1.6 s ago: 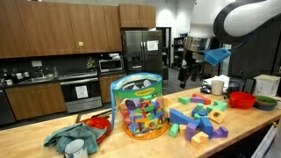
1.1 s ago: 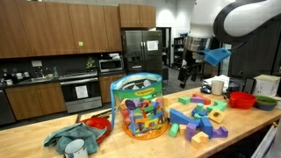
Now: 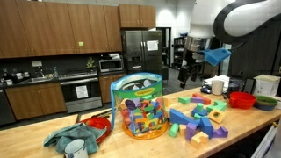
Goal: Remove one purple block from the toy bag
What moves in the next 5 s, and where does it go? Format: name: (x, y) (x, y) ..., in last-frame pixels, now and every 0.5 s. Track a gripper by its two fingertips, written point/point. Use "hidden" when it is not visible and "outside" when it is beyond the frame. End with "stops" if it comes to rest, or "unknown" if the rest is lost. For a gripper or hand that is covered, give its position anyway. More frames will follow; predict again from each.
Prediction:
gripper: (192, 82)/(182, 88) (192, 82)/(182, 88) (192, 82)/(182, 88) (192, 82)/(182, 88) (185, 78)/(178, 84) (158, 54)/(151, 57) (135, 40)/(126, 42) (136, 51)/(130, 51) (142, 66)/(144, 68) (141, 76)/(149, 79) (133, 81)/(144, 86)

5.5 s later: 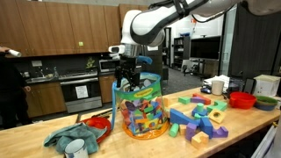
gripper: (120, 88)/(131, 93) (116, 89)/(127, 95) (119, 88)/(131, 94) (124, 91)/(135, 96) (128, 97)/(141, 102) (128, 97)/(141, 102) (129, 97)/(142, 102) (128, 102)/(142, 107) (130, 107)/(144, 111) (135, 115)/(149, 119) (133, 115)/(146, 120)

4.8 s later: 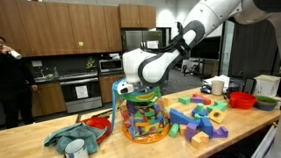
clear toy bag of blocks: (141, 109) (140, 110) (140, 112) stops
gripper: (135, 116)/(149, 120) (128, 113)/(140, 119) (126, 115)/(137, 122) (129, 122)/(139, 129) (131, 127)/(137, 131) (131, 125)/(137, 130) (131, 107)/(137, 111) (131, 82)/(137, 85) (131, 77)/(137, 81) (129, 78)/(138, 82) (128, 82)/(138, 87)

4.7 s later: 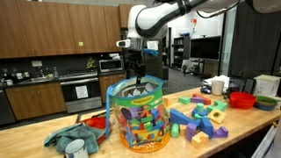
purple foam block: (135, 111) (135, 111) (135, 111) (135, 111) (135, 111) (135, 112) (134, 108) (136, 92) (139, 78) (150, 69) (163, 68)
gripper: (128, 79)/(138, 84) (129, 86)/(139, 90) (131, 95)/(141, 100) (130, 102)/(141, 108) (130, 107)/(141, 113) (133, 111)/(140, 115) (134, 112)/(139, 114) (133, 98)/(138, 100) (141, 77)/(146, 78) (151, 68)/(156, 69) (166, 67)/(170, 68)

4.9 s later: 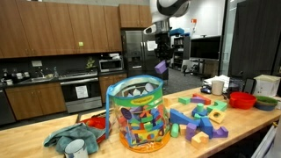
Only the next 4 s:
purple foam block: (161, 67) (172, 76) (183, 85) (190, 94) (189, 101) (188, 108) (186, 108) (187, 107) (186, 114)
gripper: (163, 67)/(167, 67) (183, 74)/(187, 76) (194, 84)/(199, 88) (190, 89)/(194, 95) (188, 101)/(193, 107) (189, 106)/(194, 112) (188, 104)/(193, 110) (187, 101)/(193, 108) (185, 99)/(197, 111)

